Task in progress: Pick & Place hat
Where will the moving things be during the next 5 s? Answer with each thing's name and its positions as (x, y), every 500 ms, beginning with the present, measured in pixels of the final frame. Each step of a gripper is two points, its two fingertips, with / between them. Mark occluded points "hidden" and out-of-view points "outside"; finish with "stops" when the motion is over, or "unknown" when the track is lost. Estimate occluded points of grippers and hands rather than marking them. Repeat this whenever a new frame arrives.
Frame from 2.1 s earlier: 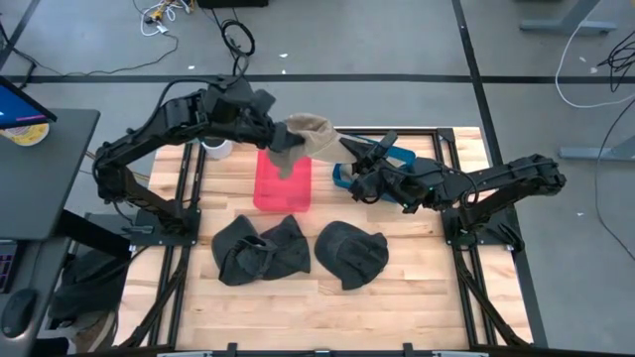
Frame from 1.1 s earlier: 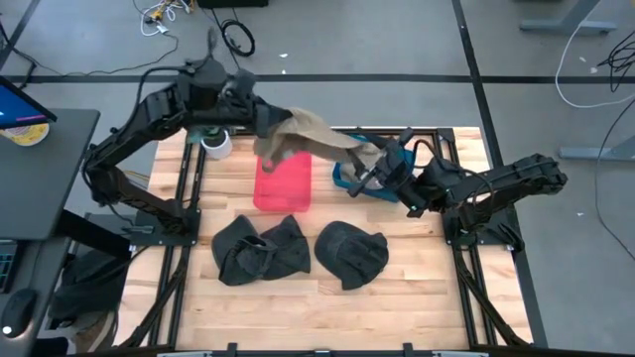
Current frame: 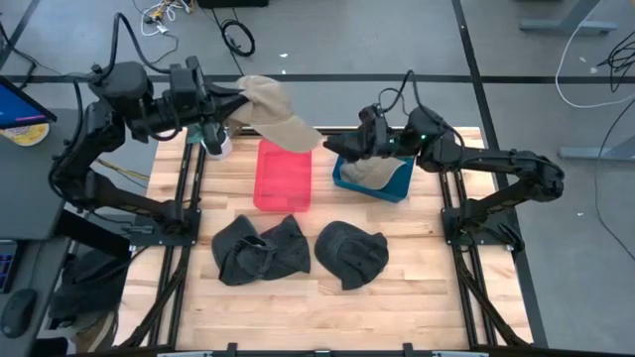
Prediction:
beige baseball cap: (272, 114) (279, 121) (289, 122) (299, 120) (350, 121) (385, 148) (375, 160) (371, 163) stops
robot's left gripper: (252, 93)/(252, 93) (262, 105)/(262, 106) (277, 124)/(277, 125) (272, 135)/(273, 142) (219, 106)/(223, 112) (242, 113)/(246, 119) (264, 122)/(269, 129) (267, 130)/(271, 137) stops
robot's right gripper: (328, 140)/(324, 145) (322, 132)/(317, 141) (317, 125)/(316, 128) (318, 128)/(318, 128) (368, 131)/(368, 131) (397, 157)/(397, 157) (381, 165)/(382, 164) (379, 159)/(379, 159) (372, 174)/(372, 174) (378, 177)/(381, 178) (372, 179)/(385, 182)

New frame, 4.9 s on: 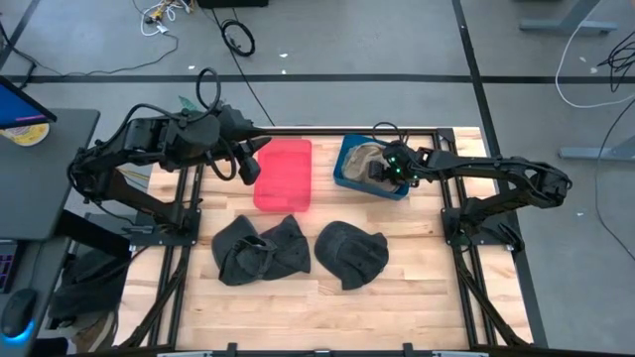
robot's left gripper: (267, 131)/(271, 138) (267, 131)/(271, 138) (267, 131)/(271, 138) (267, 131)/(271, 138) (267, 131)/(271, 138) (253, 165)/(257, 171) (248, 193)/(252, 199) (240, 217)/(243, 221) (243, 210)/(244, 213) (243, 208)/(246, 216) (245, 213)/(246, 226)
robot's right gripper: (373, 178)/(385, 180) (378, 176)/(391, 180) (384, 175)/(396, 180) (392, 179)/(403, 184) (389, 172)/(393, 175) (382, 157)/(381, 156) (364, 180)/(364, 178) stops

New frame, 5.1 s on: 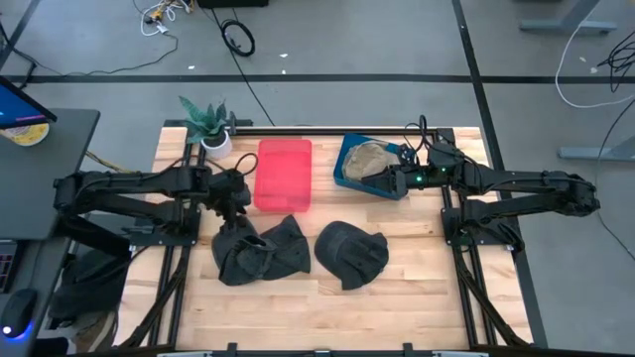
dark grey baseball cap: (242, 252) (241, 255) (242, 261) (248, 260) (255, 258) (262, 256) (284, 216) (311, 165) (335, 109) (347, 93) (359, 77)
robot's left gripper: (246, 214)/(247, 226) (254, 219)/(254, 230) (253, 228)/(253, 238) (253, 236)/(251, 244) (250, 243)/(250, 244) (255, 232)/(255, 232) (278, 182)/(277, 183) (276, 144)/(276, 145) (286, 99)/(286, 101) (308, 70)/(308, 71) (311, 74)/(312, 75)
robot's right gripper: (361, 181)/(361, 180) (361, 182)/(361, 180) (361, 182)/(362, 180) (361, 182)/(362, 180) (361, 182)/(362, 180) (361, 182)/(362, 180) (361, 183)/(362, 181) (366, 169)/(362, 170) (371, 156)/(367, 153) (380, 139)/(376, 125) (376, 122)/(376, 104)

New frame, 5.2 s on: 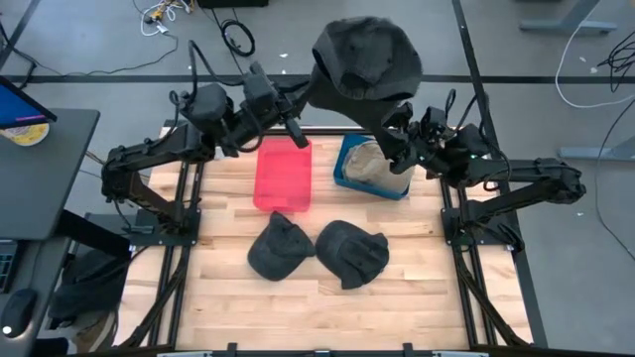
dark grey baseball cap: (363, 70) (367, 79) (368, 77) (395, 68) (420, 60) (399, 64) (397, 65) (391, 62) (385, 59) (363, 65) (320, 96)
robot's left gripper: (317, 78)/(318, 79) (320, 82)/(322, 84) (322, 85)/(324, 88) (319, 82)/(326, 95) (329, 83)/(336, 107) (348, 89)/(356, 112) (348, 87)/(356, 108) (351, 94)/(354, 101) (350, 96)/(351, 97) (311, 70)/(312, 72) (281, 112)/(281, 113)
robot's right gripper: (369, 121)/(370, 104) (367, 115)/(368, 106) (370, 105)/(370, 104) (390, 94)/(390, 93) (412, 79)/(412, 79) (394, 86)/(393, 86) (387, 90)/(387, 90) (385, 92)/(385, 92) (389, 100)/(380, 95) (369, 132)/(353, 121) (347, 146)/(340, 137)

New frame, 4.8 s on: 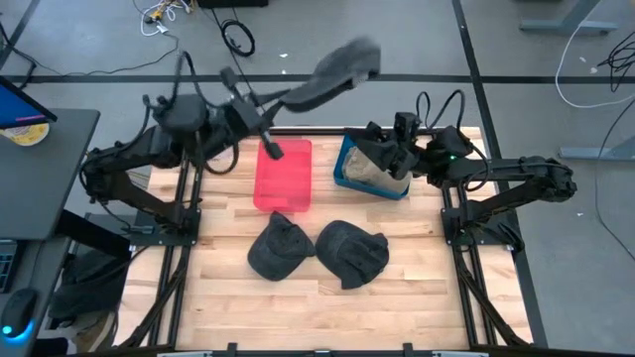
dark grey baseball cap: (333, 75) (300, 127) (292, 153) (288, 159) (287, 158) (283, 156) (278, 156) (280, 156) (287, 156) stops
robot's left gripper: (291, 91)/(292, 92) (265, 135)/(266, 136) (266, 158)/(266, 159) (272, 156)/(272, 156) (278, 148)/(278, 149) (268, 145)/(268, 145) (270, 148)/(270, 149) (281, 146)/(281, 147) (284, 148)/(284, 149) (285, 144)/(284, 156) (281, 144)/(281, 163)
robot's right gripper: (354, 141)/(344, 130) (338, 153)/(336, 150) (335, 155)/(335, 155) (335, 156)/(335, 156) stops

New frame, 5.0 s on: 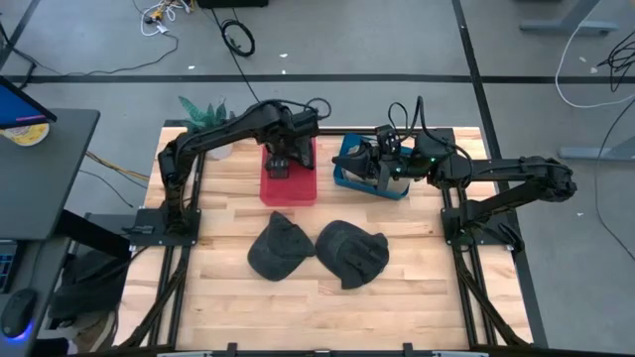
robot's left gripper: (281, 144)/(281, 163) (301, 168)/(302, 188) (300, 197)/(298, 219) (294, 213)/(300, 234) (278, 246)/(295, 262) (245, 276)/(265, 284) (290, 290)/(304, 300) (279, 299)/(284, 302) (304, 301)/(304, 302) (308, 311)/(308, 311) (306, 321)/(306, 321)
robot's right gripper: (333, 160)/(333, 160) (333, 160)/(333, 160) (332, 169)/(331, 169) (333, 186)/(333, 185) (335, 194)/(335, 194) (335, 196)/(335, 196) (334, 208)/(334, 208) (334, 211)/(334, 211) (337, 224)/(337, 224) (341, 234)/(341, 234) (342, 236)/(341, 235)

